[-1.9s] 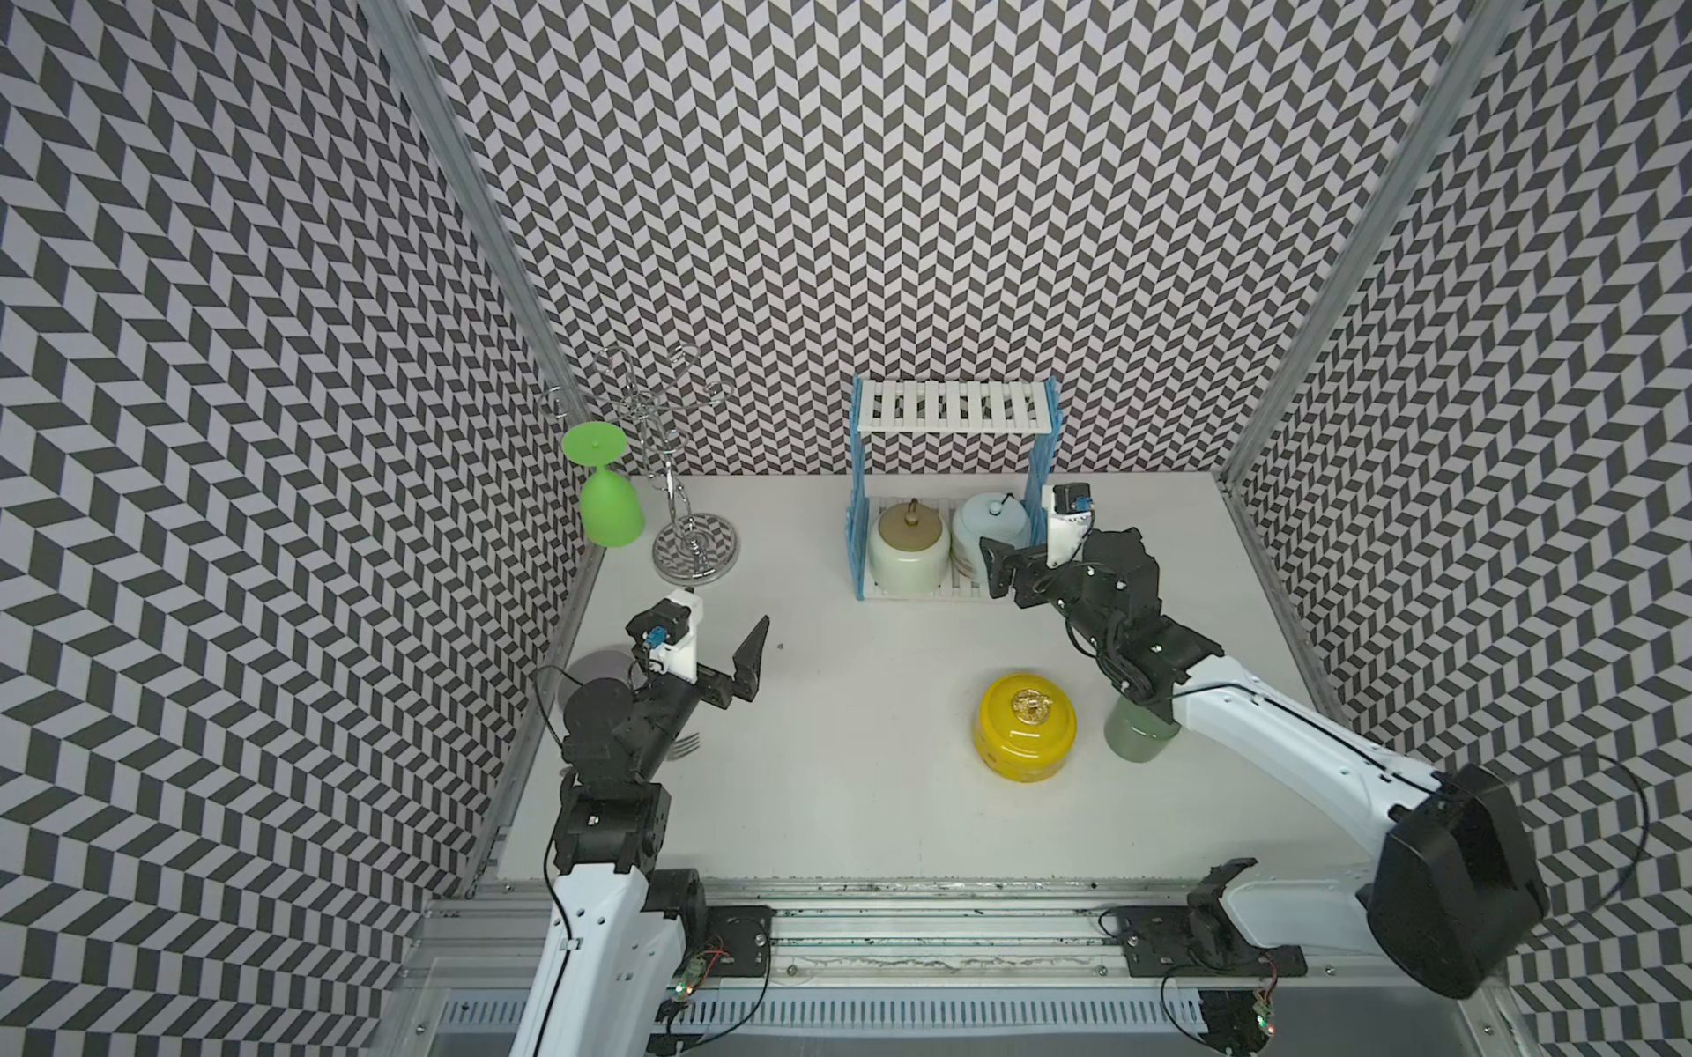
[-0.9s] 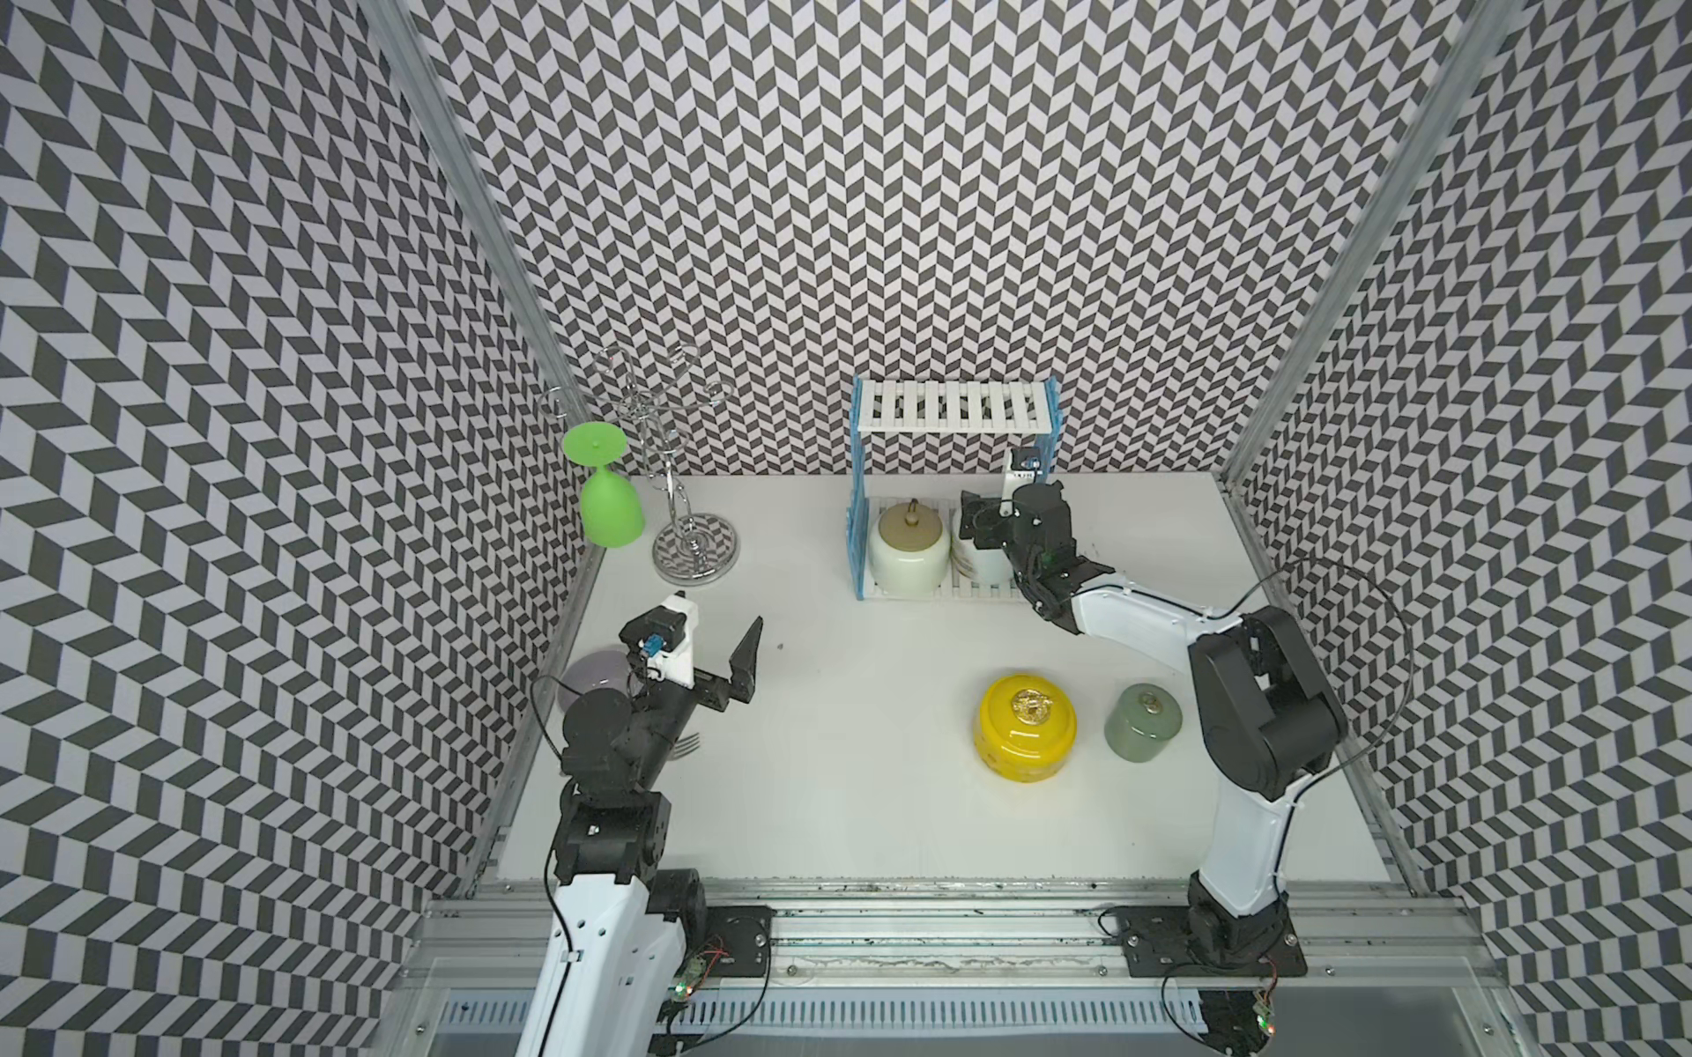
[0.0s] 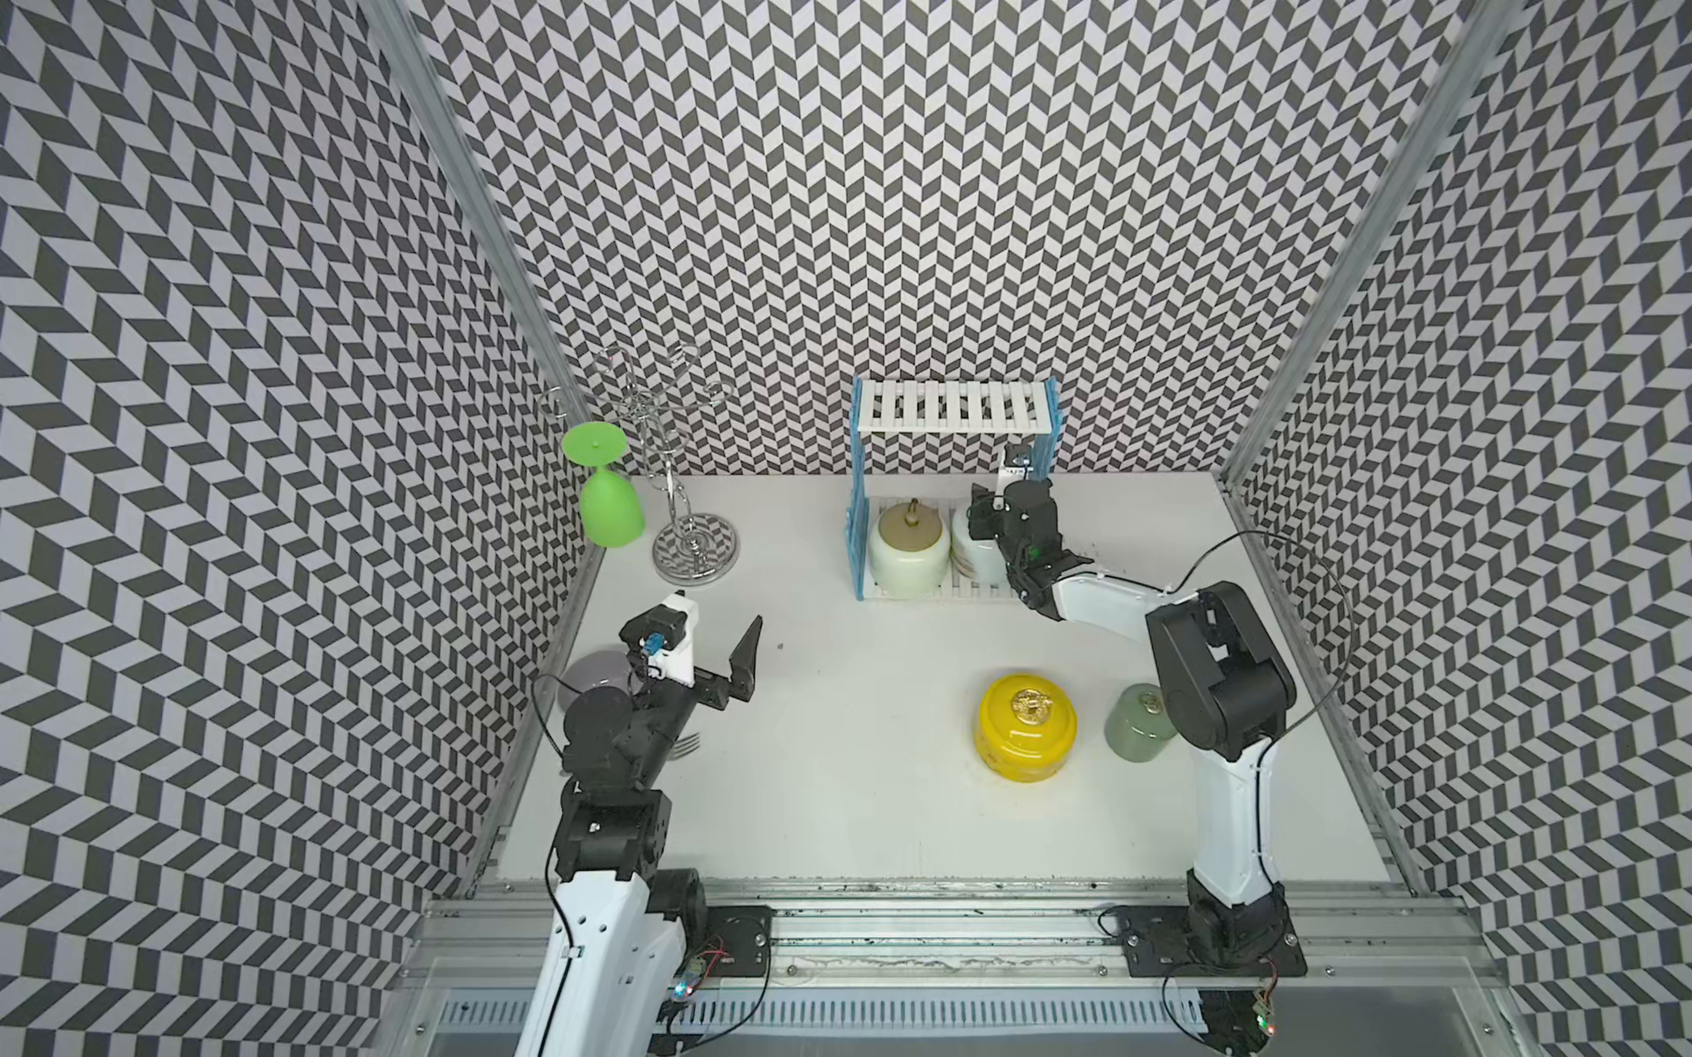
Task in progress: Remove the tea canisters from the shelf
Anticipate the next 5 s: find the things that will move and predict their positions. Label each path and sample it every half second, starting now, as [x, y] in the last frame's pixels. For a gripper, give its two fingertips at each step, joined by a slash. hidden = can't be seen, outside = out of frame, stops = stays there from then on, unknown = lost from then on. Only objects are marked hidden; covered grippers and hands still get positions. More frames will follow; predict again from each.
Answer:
light blue tea canister: [991, 539] [991, 539] [991, 539] [986, 543] [982, 544] [976, 557] [961, 602] [931, 651] [893, 683] [888, 700] [880, 707]
robot's right gripper: [973, 485]/[1002, 485] [980, 486]/[994, 485] [981, 487]/[992, 486] [974, 495]/[985, 493] [971, 495]/[982, 493] [968, 491]/[980, 488] [943, 544]/[953, 537] [903, 602]/[909, 591] [859, 654]/[862, 642] [853, 688]/[853, 675] [846, 698]/[844, 685]

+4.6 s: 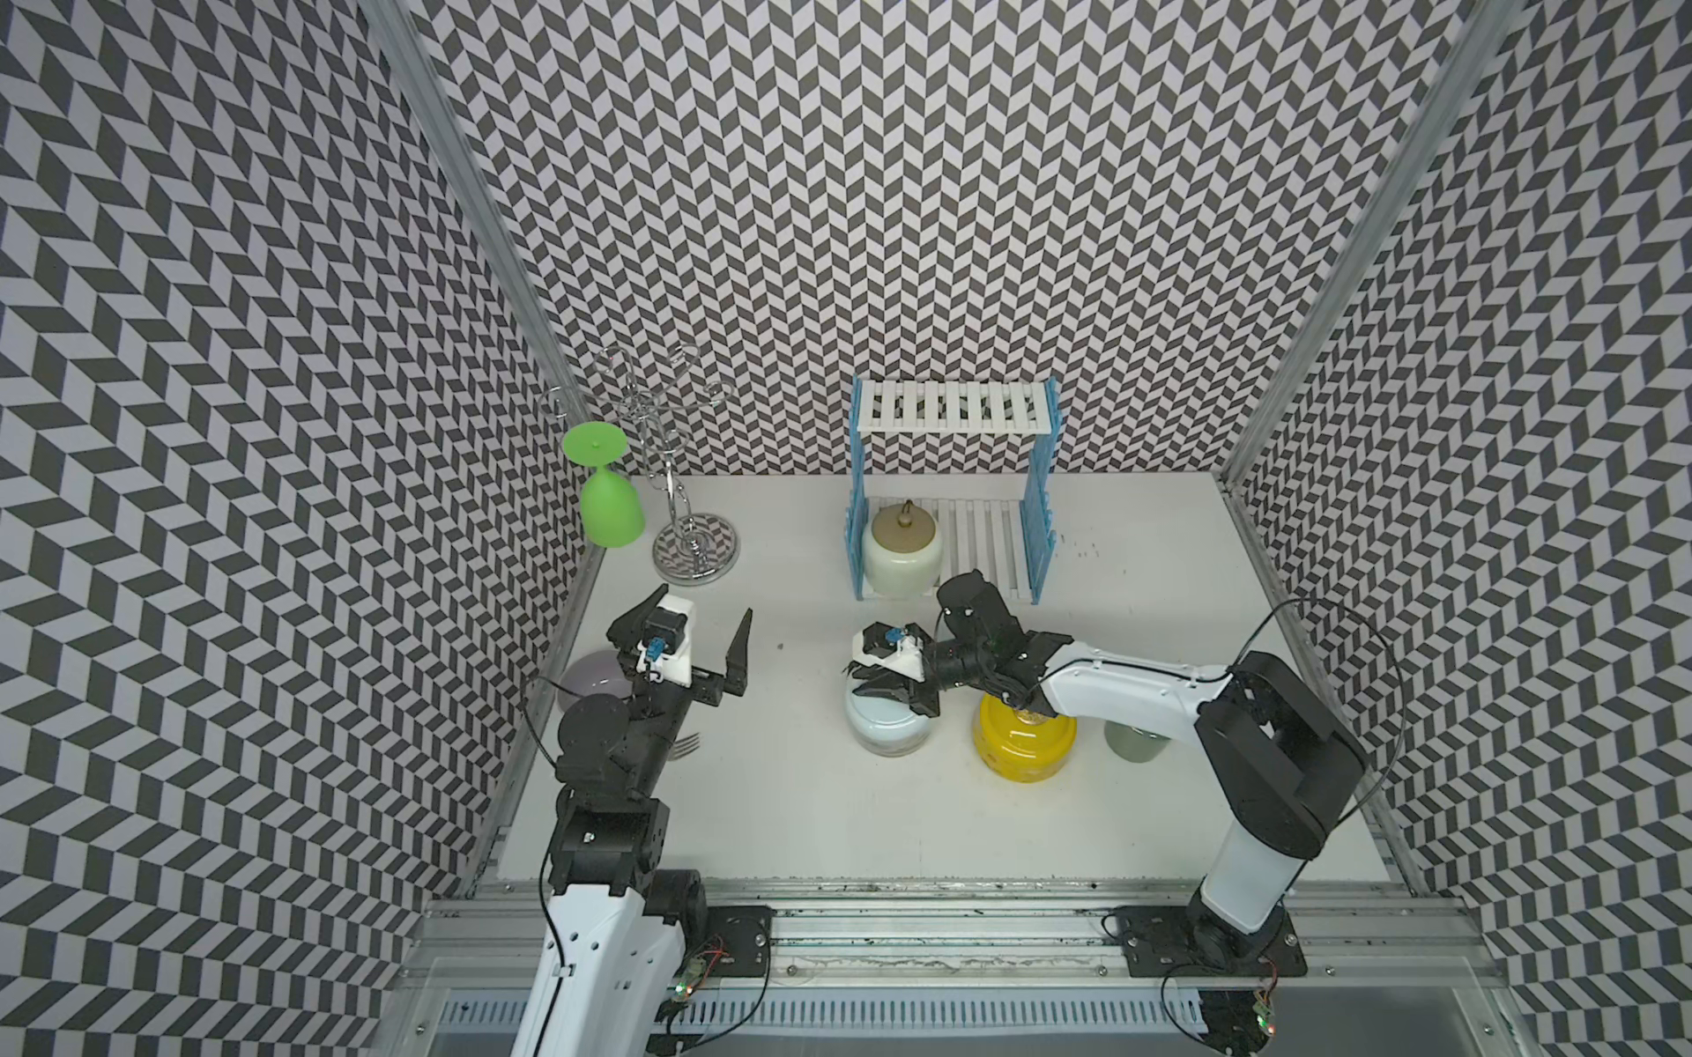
robot's left gripper: [667, 587]/[747, 611] [661, 587]/[741, 610] [664, 587]/[742, 609] [697, 584]/[769, 613] [745, 547]/[807, 588] [792, 532]/[846, 582] [830, 513]/[877, 566] [865, 508]/[910, 555] [886, 508]/[931, 545] [896, 507]/[934, 533] [898, 505]/[927, 522]
robot's right gripper: [854, 690]/[853, 678] [847, 699]/[845, 686] [850, 705]/[848, 692] [855, 701]/[858, 627] [911, 629]/[952, 557] [981, 608]/[1045, 552] [1015, 633]/[1084, 590] [1055, 635]/[1132, 601] [1080, 626]/[1164, 601] [1086, 624]/[1172, 600] [1095, 623]/[1184, 601]

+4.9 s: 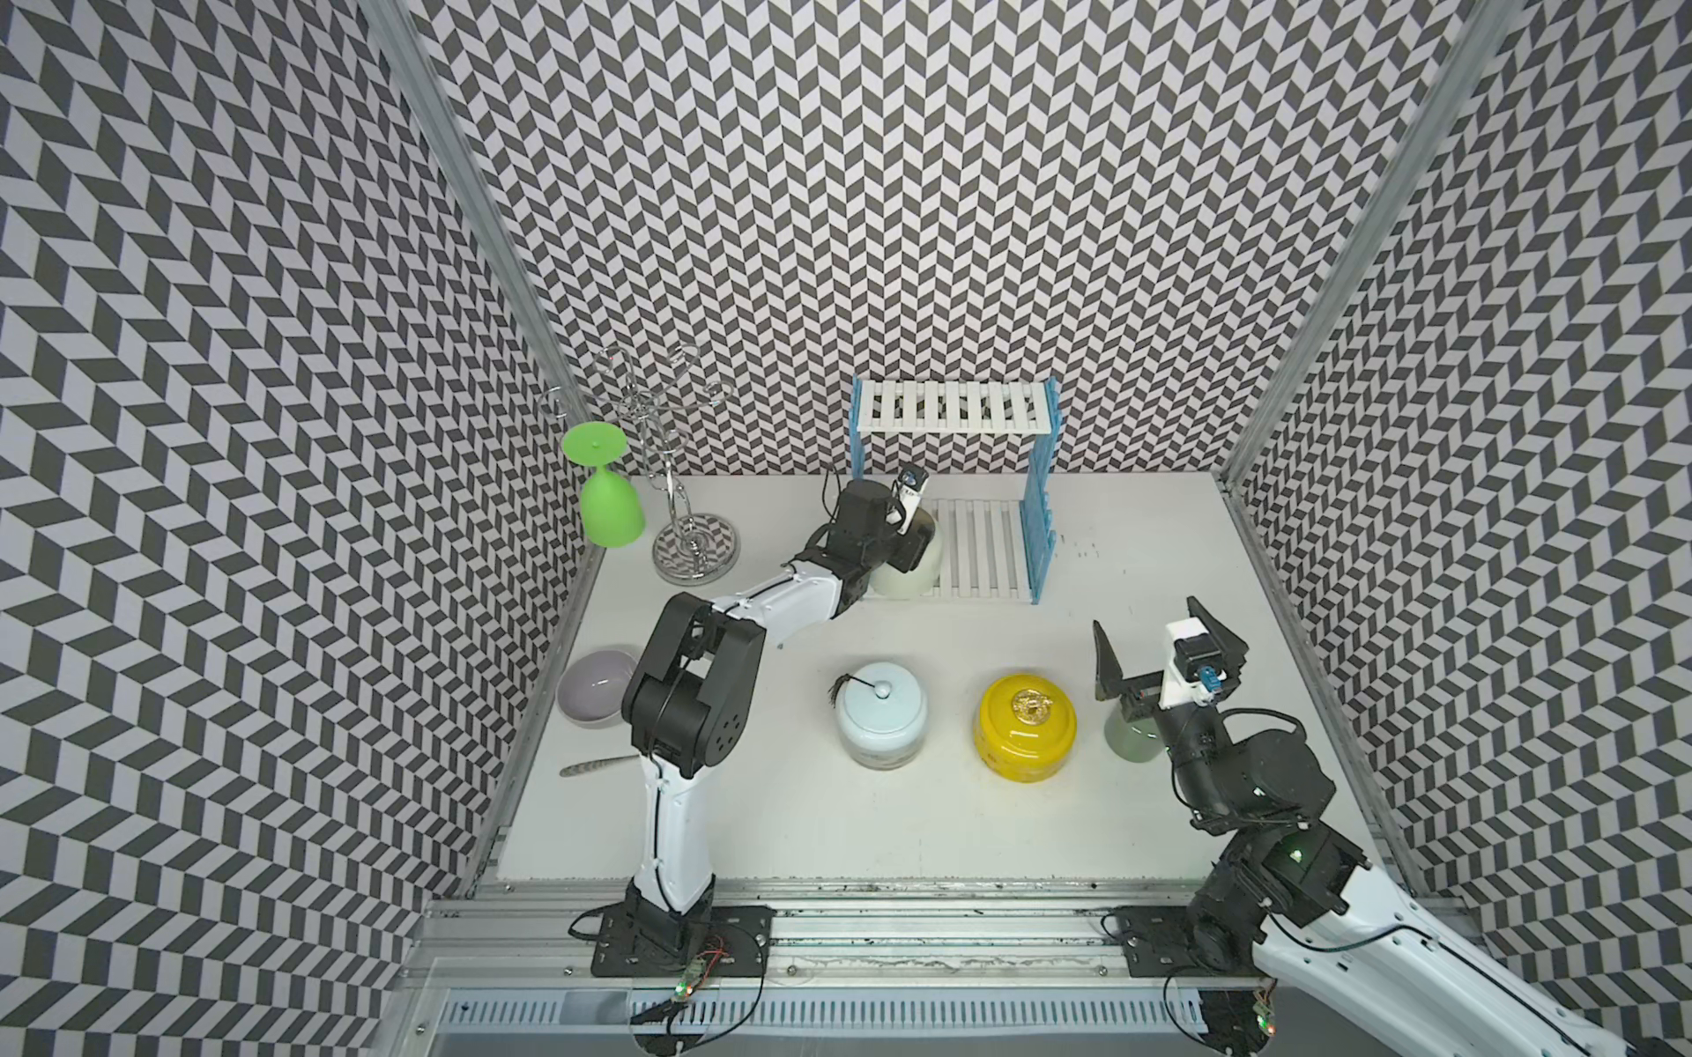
cream tea canister with brown lid: [901, 550] [901, 550] [902, 550] [904, 556] [906, 544] [898, 549] [843, 558] [786, 621] [751, 682] [750, 710] [752, 719]
robot's left gripper: [896, 506]/[929, 526] [907, 506]/[915, 509] [909, 505]/[917, 510] [916, 510]/[924, 516] [920, 492]/[928, 499] [913, 495]/[920, 503] [854, 491]/[862, 499] [799, 556]/[808, 564] [753, 619]/[763, 626] [759, 669]/[768, 676] [763, 672]/[772, 678]

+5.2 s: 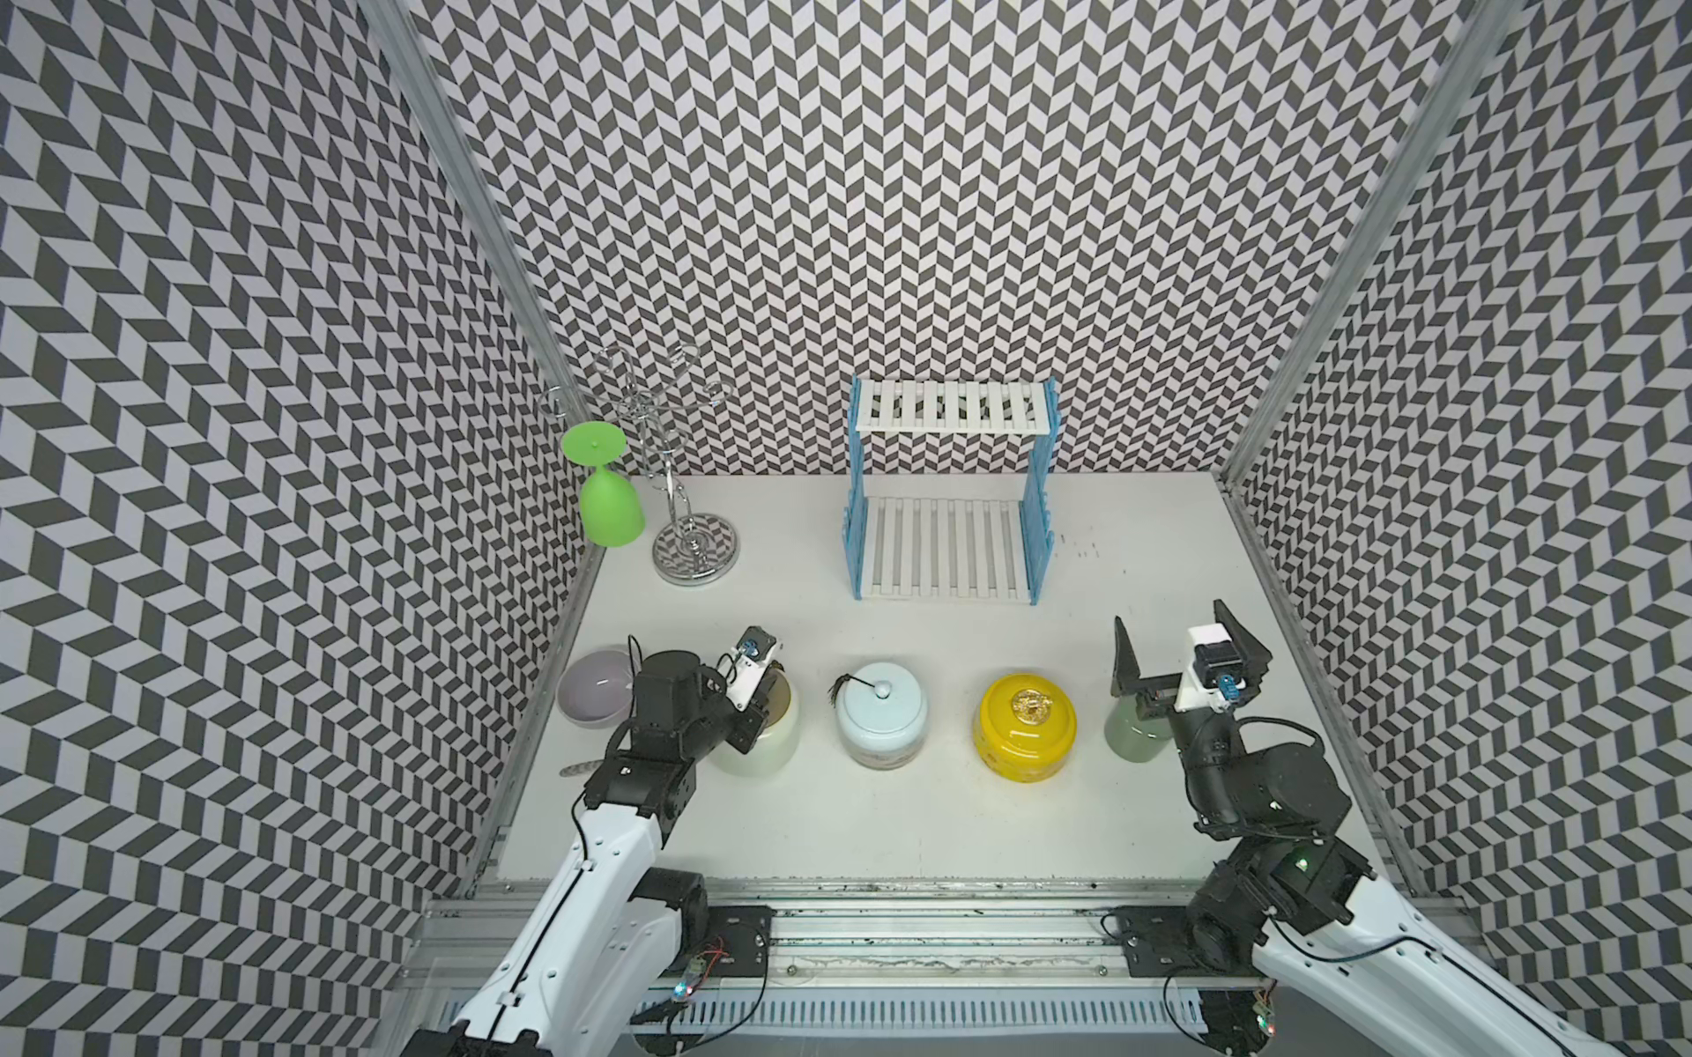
robot's left gripper: [764, 671]/[773, 678] [764, 670]/[774, 677] [754, 656]/[779, 675] [729, 613]/[790, 650] [720, 573]/[786, 603] [725, 586]/[789, 612] [709, 599]/[773, 616] [701, 598]/[765, 609] [689, 598]/[754, 601] stops
robot's right gripper: [1116, 619]/[1209, 603] [1116, 619]/[1209, 603] [1117, 618]/[1209, 603] [1111, 618]/[1202, 602] [1088, 596]/[1173, 578] [1096, 579]/[1175, 575] [1104, 581]/[1178, 584] [1112, 592]/[1184, 599] [1113, 591]/[1184, 598] [1119, 590]/[1190, 598] [1127, 594]/[1196, 602]

